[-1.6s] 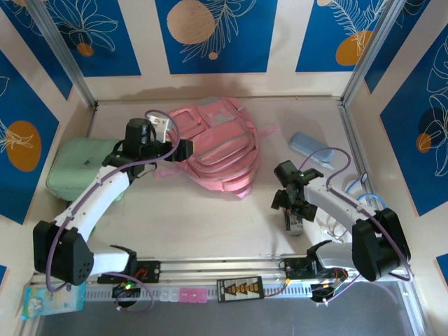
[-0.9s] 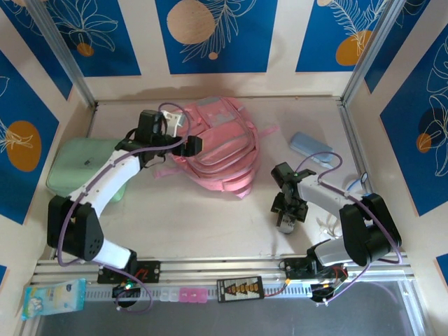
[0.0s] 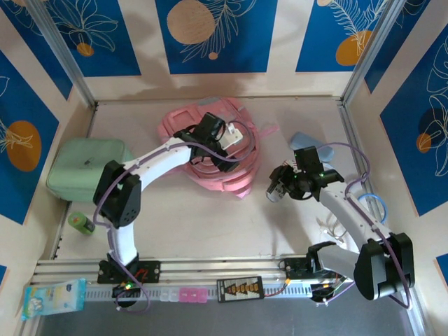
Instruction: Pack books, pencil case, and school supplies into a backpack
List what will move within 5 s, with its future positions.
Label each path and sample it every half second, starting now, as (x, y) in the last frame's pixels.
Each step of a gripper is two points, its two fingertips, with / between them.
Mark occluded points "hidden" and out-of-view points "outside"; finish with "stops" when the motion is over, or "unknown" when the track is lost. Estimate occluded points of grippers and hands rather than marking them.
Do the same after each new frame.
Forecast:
pink backpack: (212, 144) (211, 143) (210, 141) (216, 145) (221, 149) (223, 149) (225, 148) stops
clear box of pencils: (281, 183) (280, 177) (278, 172) (261, 159) (243, 145) (235, 141) (230, 139) hidden hidden hidden hidden
robot's left gripper: (220, 143)/(235, 161) (217, 142)/(228, 156) (223, 144)/(223, 144) (223, 122)/(223, 122) (226, 117)/(226, 117) (228, 114)/(228, 114) (229, 115)/(229, 115) (230, 116)/(230, 116) (240, 122)/(243, 123) (204, 141)/(218, 138) (195, 155)/(201, 151)
robot's right gripper: (279, 174)/(290, 184) (277, 168)/(287, 178) (275, 163)/(285, 172) (266, 154)/(274, 163) (237, 134)/(245, 144) (233, 133)/(241, 145) (225, 140)/(228, 144) (219, 133)/(221, 137) (260, 146)/(264, 154) (275, 151)/(285, 164) (256, 150)/(269, 163)

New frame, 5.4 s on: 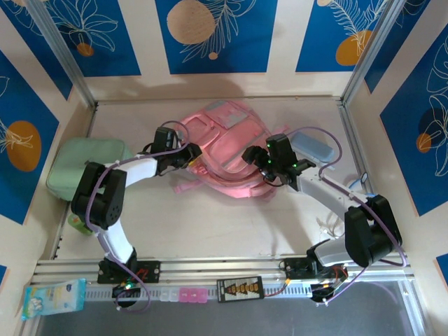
pink backpack: (228, 148) (228, 148) (232, 148) (236, 148) (239, 148) (240, 147) (240, 145) stops
robot's left gripper: (196, 157)/(201, 152) (195, 158)/(202, 151) (200, 155)/(203, 152) (207, 147)/(207, 147) (214, 147)/(214, 147) (216, 146)/(216, 146) (216, 146)/(216, 146) (217, 144)/(217, 144) (217, 146)/(217, 146) stops
robot's right gripper: (251, 151)/(265, 163) (249, 152)/(262, 164) (244, 154)/(258, 165) (244, 142)/(259, 150) (222, 164)/(229, 166) (222, 157)/(227, 159) (224, 155)/(229, 157) (227, 153)/(229, 154) (243, 163)/(244, 163) (246, 167)/(250, 168) (249, 168)/(249, 168)

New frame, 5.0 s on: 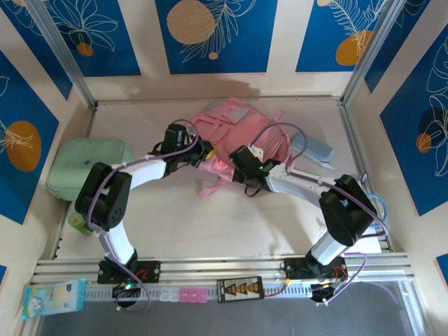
pink backpack: (240, 143) (237, 143) (215, 138) (211, 139) (211, 140) (213, 141) (215, 141) stops
robot's left gripper: (214, 148)/(214, 148) (205, 150)/(208, 146) (182, 154)/(188, 144) (187, 156)/(191, 148) (187, 151)/(190, 145) (190, 151)/(191, 148) (190, 150)/(190, 150) (192, 148)/(192, 148) (172, 143)/(180, 137) (174, 156)/(180, 148) (182, 156)/(185, 150)
robot's right gripper: (249, 168)/(250, 168) (256, 166)/(257, 166) (219, 156)/(219, 156) (205, 156)/(206, 156) (203, 157)/(204, 157) (202, 159)/(202, 159) (224, 161)/(225, 161) (241, 157)/(241, 157) (216, 167)/(216, 167) (196, 160)/(196, 160) (195, 161)/(195, 161)

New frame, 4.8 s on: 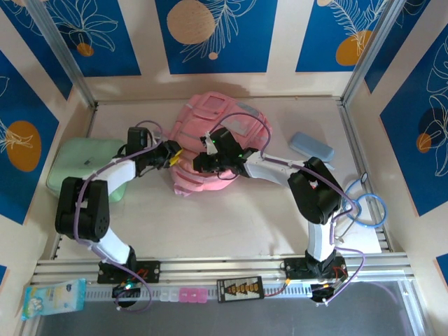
robot's left gripper: (179, 156)/(183, 149) (185, 157)/(186, 155) (185, 155)/(185, 155) (181, 154)/(181, 154) (174, 157)/(174, 157) (177, 158)/(177, 158) (179, 158)/(179, 158) (181, 155)/(181, 155) stops
robot's right gripper: (195, 160)/(195, 160) (196, 162)/(196, 162) (210, 165)/(210, 165) (232, 166)/(232, 166) (246, 155)/(246, 155) (254, 149)/(254, 149) (243, 138)/(259, 138) (223, 144)/(239, 144) (220, 160)/(233, 159) (227, 161)/(237, 160) (228, 160)/(234, 160)

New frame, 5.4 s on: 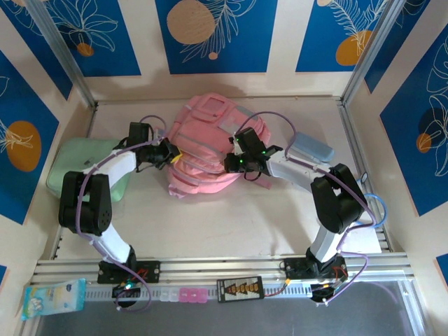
pink backpack: (216, 144) (221, 145) (223, 147) (223, 148) (223, 148) (223, 148) (223, 148) (223, 148) (223, 148) (222, 148) (223, 152)
robot's left gripper: (182, 154)/(182, 154) (184, 154)/(184, 154) (183, 153)/(185, 150) (187, 161)/(197, 157) (209, 177)/(215, 178) (211, 173)/(216, 174) (211, 175)/(213, 175) (211, 175)/(211, 175) (206, 172)/(206, 172) (195, 163)/(195, 163) (212, 170)/(212, 170)
robot's right gripper: (230, 160)/(230, 160) (227, 168)/(228, 168) (212, 174)/(217, 172) (238, 155)/(250, 161) (237, 153)/(246, 161) (238, 151)/(247, 160) (236, 151)/(245, 160) (233, 152)/(238, 157) (238, 154)/(239, 155) (245, 150)/(246, 150) (254, 135)/(262, 139)

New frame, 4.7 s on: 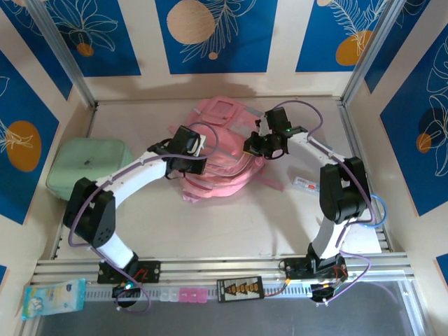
pink backpack: (222, 148) (224, 154) (227, 158) stops
small clear stationery case with red and blue label: (310, 186) (310, 186) (310, 186) (310, 186) (310, 186) (310, 186) (310, 186) (310, 186) (310, 186) (306, 189) (302, 191)
robot's left gripper: (201, 164)/(201, 164) (225, 173)/(225, 173) (231, 176)/(231, 176) (228, 175)/(228, 175) (207, 176)/(207, 176) (196, 166)/(197, 166) (173, 147)/(193, 150) (160, 140)/(185, 142) (164, 142)/(189, 145) (167, 144)/(191, 146) (170, 145)/(193, 148)
robot's right gripper: (249, 146)/(249, 146) (263, 136)/(272, 143) (252, 160)/(258, 167) (255, 161)/(256, 164) (258, 161)/(259, 162) (258, 158)/(258, 159) (279, 146)/(294, 156) (307, 157)/(326, 169) (306, 166)/(324, 178) (296, 179)/(315, 190) (302, 187)/(311, 191)

